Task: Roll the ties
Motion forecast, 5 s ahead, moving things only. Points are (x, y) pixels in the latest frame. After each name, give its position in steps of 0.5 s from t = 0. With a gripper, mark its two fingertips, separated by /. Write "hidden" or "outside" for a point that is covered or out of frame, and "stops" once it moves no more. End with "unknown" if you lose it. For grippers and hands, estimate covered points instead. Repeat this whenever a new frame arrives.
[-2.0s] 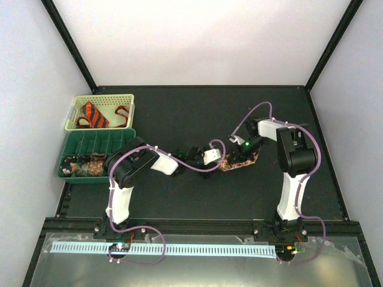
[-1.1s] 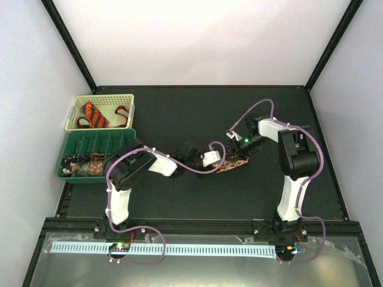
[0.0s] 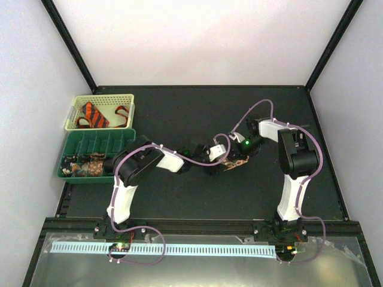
brown floral tie: (232, 162) (228, 165) (227, 166) (227, 165) (227, 165) (225, 166) (226, 165) (226, 165) (223, 166) stops

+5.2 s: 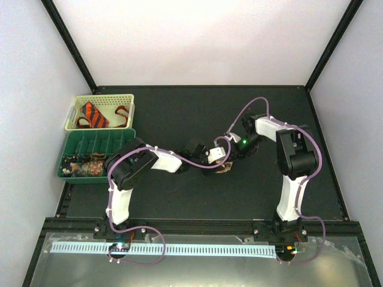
brown floral tie: (223, 166) (224, 165) (223, 165) (223, 166) (222, 167) (223, 165) (220, 160) (215, 139) (205, 135) (202, 134) (201, 134)
left gripper: (223, 160)/(225, 168) (224, 160)/(225, 169) (224, 160)/(225, 169) (224, 160)/(225, 169) (219, 163)/(219, 174) (225, 160)/(224, 171) (212, 159)/(209, 171) (194, 132)/(192, 135) (201, 133)/(199, 137) (208, 133)/(207, 138) (207, 132)/(206, 138)
right gripper: (226, 158)/(229, 162) (231, 156)/(235, 160) (229, 158)/(232, 162) (229, 160)/(231, 162) (228, 161)/(230, 163) (229, 160)/(230, 163) (224, 156)/(225, 159) (220, 136)/(220, 139) (211, 131)/(211, 134) (208, 130)/(209, 133) (207, 130)/(208, 133)

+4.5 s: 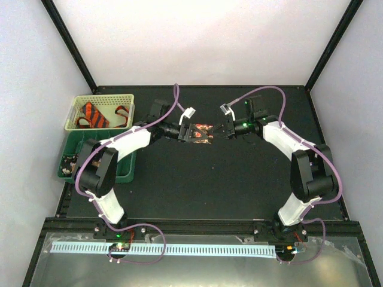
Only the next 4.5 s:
brown floral tie: (202, 134) (200, 134) (199, 135) (152, 116) (120, 157) (122, 165) stops
left gripper: (209, 133)/(208, 138) (207, 132)/(206, 138) (205, 133)/(203, 138) (157, 120)/(155, 124) (120, 160)/(118, 166) (121, 165)/(120, 171) (123, 165)/(121, 172) (125, 166)/(123, 173) (127, 164)/(124, 171) (135, 124)/(126, 132)
right gripper: (208, 130)/(209, 133) (207, 130)/(208, 133) (206, 132)/(207, 135) (210, 137)/(211, 139) (214, 142)/(215, 144) (217, 141)/(219, 145) (217, 143)/(219, 146) (217, 144)/(220, 147) (218, 145)/(220, 148) (235, 123)/(241, 132)

